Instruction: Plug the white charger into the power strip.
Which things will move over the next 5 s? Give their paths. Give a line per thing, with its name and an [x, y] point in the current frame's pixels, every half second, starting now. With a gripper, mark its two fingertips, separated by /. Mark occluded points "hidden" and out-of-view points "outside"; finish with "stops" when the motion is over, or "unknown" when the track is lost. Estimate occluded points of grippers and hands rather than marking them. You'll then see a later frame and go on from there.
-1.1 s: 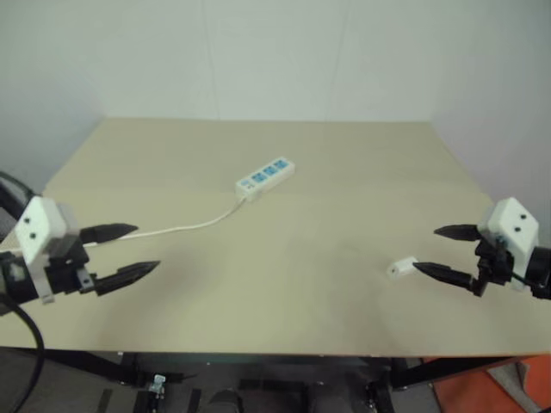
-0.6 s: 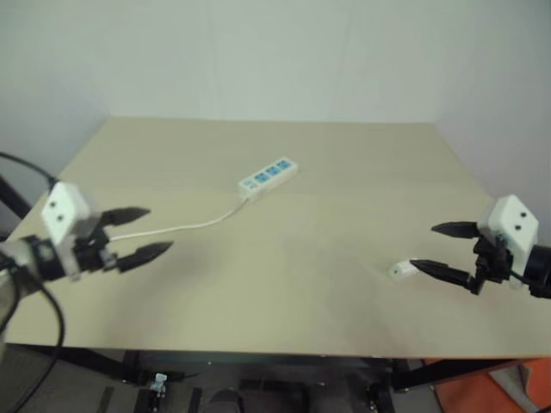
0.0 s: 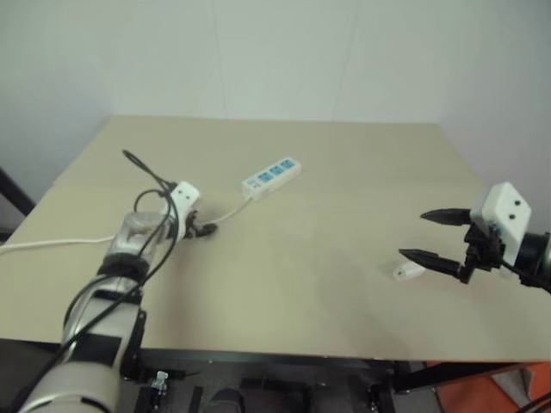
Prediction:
white power strip with blue sockets: [269, 179] [270, 179] [265, 218] [262, 243] [266, 243] [269, 244] [276, 249] [294, 271] [309, 288] [310, 290] [310, 296]
left gripper: [205, 217]/[218, 226] [213, 221]/[215, 225] [199, 274]/[202, 286] [210, 262]/[221, 285] [233, 236]/[250, 260] [244, 240]/[263, 260] [256, 245]/[275, 265] [272, 259]/[284, 287] [286, 271]/[292, 304] [287, 272]/[294, 305] [288, 277]/[294, 311]
right gripper: [420, 216]/[398, 250] [417, 214]/[395, 249] [410, 213]/[390, 250] [406, 212]/[386, 248] [402, 207]/[382, 244] [398, 200]/[377, 239] [392, 201]/[376, 241] [395, 227]/[394, 265] [395, 250]/[408, 287] [389, 262]/[404, 292] [391, 272]/[397, 287]

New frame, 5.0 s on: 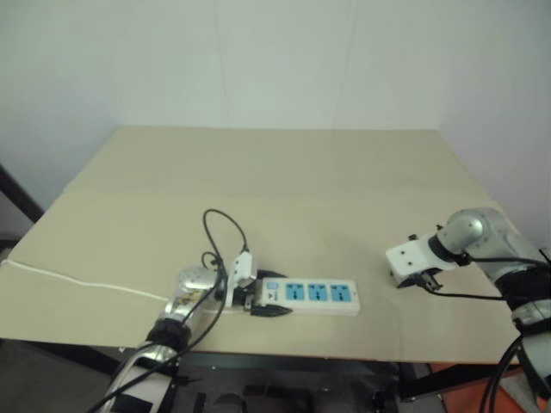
white charger: [406, 274] [353, 220] [303, 250] [291, 269] [291, 276] [295, 281] [297, 282] [295, 283] stops
left gripper: [288, 277]/[294, 311] [288, 279]/[294, 313] [287, 279]/[292, 313] [286, 279]/[291, 313] [285, 280]/[291, 314] [286, 280]/[292, 315] [287, 281]/[292, 316] [286, 281]/[291, 315] [285, 281]/[290, 315] [275, 278]/[274, 314] [210, 246]/[211, 286]
right gripper: [391, 272]/[397, 287] [337, 213]/[338, 227] [291, 233]/[287, 244] [281, 252]/[276, 264] [281, 260]/[277, 273] [286, 266]/[283, 280] [289, 268]/[286, 288] [289, 270]/[287, 298] [289, 271]/[288, 307] [290, 268]/[286, 302] [374, 239]/[368, 278]

